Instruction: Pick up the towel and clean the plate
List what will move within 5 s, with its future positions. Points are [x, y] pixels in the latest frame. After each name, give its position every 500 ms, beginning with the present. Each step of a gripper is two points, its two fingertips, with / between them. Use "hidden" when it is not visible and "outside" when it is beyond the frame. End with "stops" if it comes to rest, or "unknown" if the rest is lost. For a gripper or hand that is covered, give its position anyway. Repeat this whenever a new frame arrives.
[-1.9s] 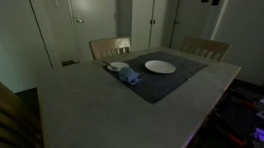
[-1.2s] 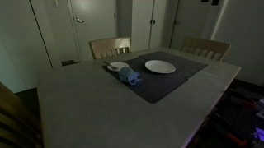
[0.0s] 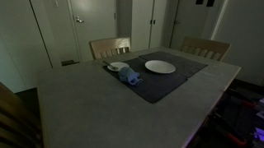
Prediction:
gripper: [208, 5]/[199, 3] [187, 14]/[178, 13] [164, 27]/[156, 28] [152, 38]/[143, 40] [146, 50]/[137, 53] [145, 51]/[136, 55] [138, 55]/[128, 58] [134, 61]/[123, 65] [141, 65]/[130, 69] [141, 73]/[130, 77] [138, 76]/[127, 80]

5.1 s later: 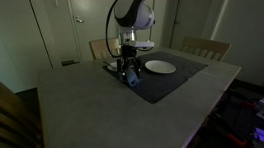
blue towel: [130, 77] [129, 77] [129, 77] [128, 75] [129, 67] [129, 58] [137, 54] [148, 54] [156, 54] [163, 56] [164, 59]
gripper: [137, 76]/[126, 80] [135, 77]/[126, 80] [133, 79]/[130, 80] [131, 78]/[129, 79] [128, 72]/[126, 72] [131, 62]/[129, 62] [140, 53]/[139, 53] [151, 55]/[150, 55] [159, 56]/[159, 56] [165, 57]/[164, 58] [168, 59]/[167, 60]

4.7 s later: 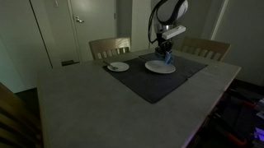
blue towel: [165, 57] [164, 60] [161, 64] [156, 64] [157, 64] [162, 64] [166, 63] [161, 64] [156, 65] [156, 65] [162, 64]
gripper: [167, 58]/[166, 58] [167, 61]/[166, 61] [163, 66]/[162, 66] [157, 65]/[156, 65] [158, 65]/[157, 65] [163, 66]/[162, 67] [168, 64]/[167, 65] [163, 67]/[162, 67] [157, 69]/[156, 69] [158, 69]/[157, 69] [166, 66]/[165, 67]

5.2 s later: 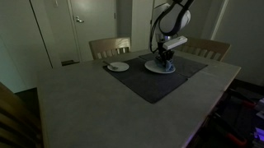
blue towel: [165, 64] [157, 65] [154, 65] [157, 63] [152, 62] [145, 55] [131, 55] [130, 64] [129, 68] [127, 70] [125, 72]
gripper: [167, 66]/[166, 67] [159, 68]/[158, 68] [155, 68]/[154, 68] [161, 64]/[160, 64] [152, 66]/[151, 66] [147, 57]/[146, 57] [132, 56]/[131, 56] [132, 68]/[131, 68] [130, 73]/[129, 73] [129, 72]/[125, 73] [131, 65]/[121, 66]

